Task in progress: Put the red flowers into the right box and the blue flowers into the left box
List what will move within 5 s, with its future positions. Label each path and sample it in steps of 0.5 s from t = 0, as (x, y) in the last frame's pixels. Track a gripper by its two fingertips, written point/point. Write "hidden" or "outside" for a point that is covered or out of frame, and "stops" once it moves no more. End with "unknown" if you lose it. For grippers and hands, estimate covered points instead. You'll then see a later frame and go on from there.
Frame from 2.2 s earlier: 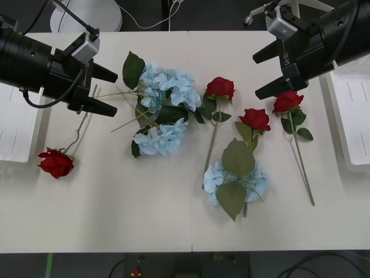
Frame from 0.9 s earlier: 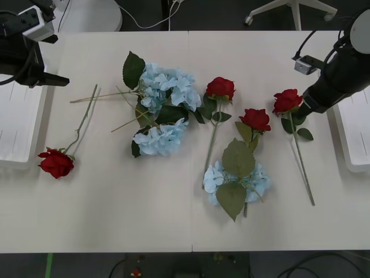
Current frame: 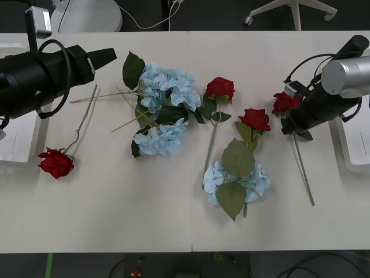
red rose: (294, 133) (295, 134) (294, 115) (341, 69) hidden hidden hidden (354, 86) (358, 89) (363, 93) (356, 86)
red rose with bent stem: (66, 141) (66, 141) (66, 141) (66, 141) (66, 141) (66, 141) (66, 141) (65, 142) (77, 130) (92, 116) (83, 53)
left gripper: (114, 52)/(116, 57) (73, 85)/(73, 123) (67, 81)/(44, 109) (67, 92)/(34, 99) (77, 111)/(45, 110) (91, 132)/(61, 126) (86, 132)/(68, 128) (82, 131)/(75, 129) (88, 116)/(84, 117) (96, 98)/(92, 101) (90, 69)/(90, 74)
right gripper: (292, 115)/(284, 132) (294, 118)/(286, 130) (292, 100)/(291, 104) (338, 50)/(338, 55) outside outside outside (345, 78)/(343, 83) (311, 94)/(307, 103) (269, 115)/(261, 129) (254, 127)/(240, 138)

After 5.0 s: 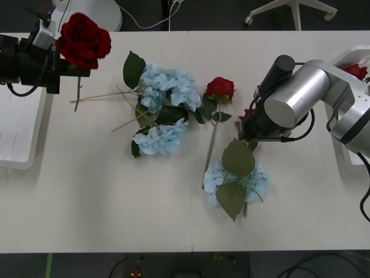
red rose with bent stem: (83, 53) (110, 53) (137, 52) (164, 52) (182, 52) (190, 54) stops
red rose: (252, 148) (252, 148) (251, 148) (250, 143) (277, 104) (336, 63) (363, 59) (364, 75) (364, 82) (364, 82) hidden
blue hydrangea: (236, 180) (236, 180) (236, 180) (232, 178) (198, 170) (180, 168) stops
left gripper: (90, 69)/(90, 74) (118, 58)/(118, 62) (147, 46)/(147, 50) (174, 37)/(174, 42) (195, 41)/(195, 46) (205, 44)/(205, 48) (207, 44)/(207, 49) stops
right gripper: (254, 127)/(240, 138) (253, 132)/(242, 139) (251, 136)/(244, 141) (249, 134)/(245, 137) (278, 97)/(274, 99) (339, 74)/(335, 77) outside outside outside (322, 90)/(316, 96) (273, 113)/(268, 116)

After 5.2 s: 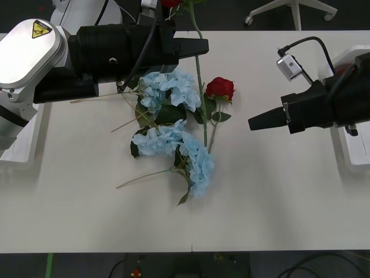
red rose with bent stem: (192, 55) (192, 55) (191, 56) (191, 56) (193, 59) (219, 59) (292, 50) (365, 41) hidden hidden hidden
left gripper: (209, 44)/(209, 49) (209, 44)/(209, 49) (209, 43)/(209, 48) (210, 42)/(209, 47) (217, 38)/(201, 53) (216, 41)/(200, 56) (136, 45)/(132, 68) (55, 49)/(64, 81) (68, 63)/(84, 83) (102, 85)/(112, 104) (98, 86)/(106, 107)
right gripper: (253, 122)/(249, 125) (216, 118)/(211, 120) (205, 119)/(202, 121) (200, 120)/(199, 123) (200, 120)/(200, 124) (232, 122)/(232, 125) outside outside outside outside (341, 88)/(328, 107)

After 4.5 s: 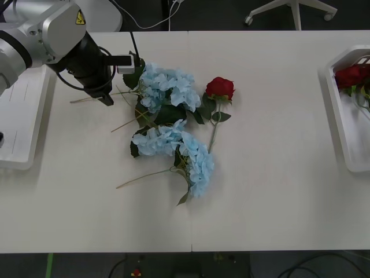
red rose: (217, 120) (217, 120) (217, 120) (217, 120) (217, 120) (219, 119) (224, 118) (228, 118) (282, 82) (358, 35) hidden
blue hydrangea: (136, 90) (136, 90) (136, 90) (136, 90) (138, 89) (138, 90) (137, 91) (136, 93) (140, 102) (144, 101) (144, 101)
left gripper: (102, 85)/(112, 104) (98, 86)/(106, 107) (100, 93)/(106, 116) (105, 103)/(110, 129) (107, 100)/(113, 123) (108, 99)/(113, 119) (109, 101)/(112, 116) (109, 102)/(111, 114) (114, 118)/(116, 123) (114, 113)/(120, 120) (110, 113)/(121, 128)
right gripper: outside (341, 88)/(328, 107) (303, 94)/(290, 110) (238, 104)/(228, 115) (230, 107)/(218, 111) (227, 108)/(217, 110) (228, 109)/(221, 111) (229, 110)/(225, 111) (280, 77)/(276, 79) outside outside

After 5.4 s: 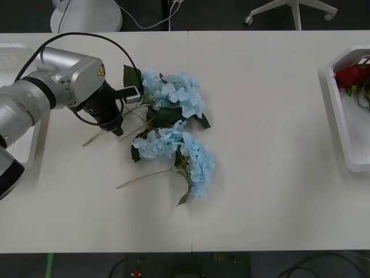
red rose: hidden hidden (361, 84) (352, 99) (347, 115) (345, 124) stops
blue hydrangea: (144, 101) (147, 96) (145, 66) (140, 28) hidden hidden (10, 87) (14, 86) stops
blue hydrangea: (176, 104) (181, 104) stops
left gripper: (106, 114)/(121, 134) (115, 114)/(121, 123) (117, 88)/(119, 91) (110, 52)/(112, 55) outside outside outside outside outside outside (131, 90)/(108, 111)
right gripper: outside outside outside outside outside (300, 80)/(295, 111) (291, 83)/(288, 115) (288, 80)/(286, 113) (287, 78)/(285, 113) (286, 78)/(285, 115) (284, 78)/(284, 116)

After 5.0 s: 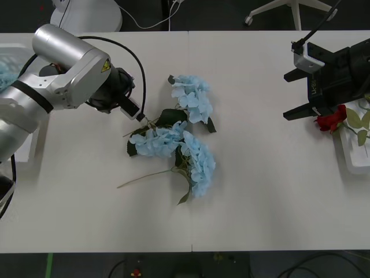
blue hydrangea: (182, 104) (182, 104) (181, 105) (180, 104) (183, 99) (174, 100) stops
blue hydrangea: (157, 129) (157, 129) (156, 131) (153, 135) (145, 107) (92, 56) hidden hidden hidden (15, 90) (15, 92)
left gripper: (131, 90)/(108, 111) (141, 102)/(118, 124) (141, 113)/(129, 124) (140, 115)/(136, 119) (128, 93)/(125, 95) (74, 66)/(72, 70) outside outside outside outside outside

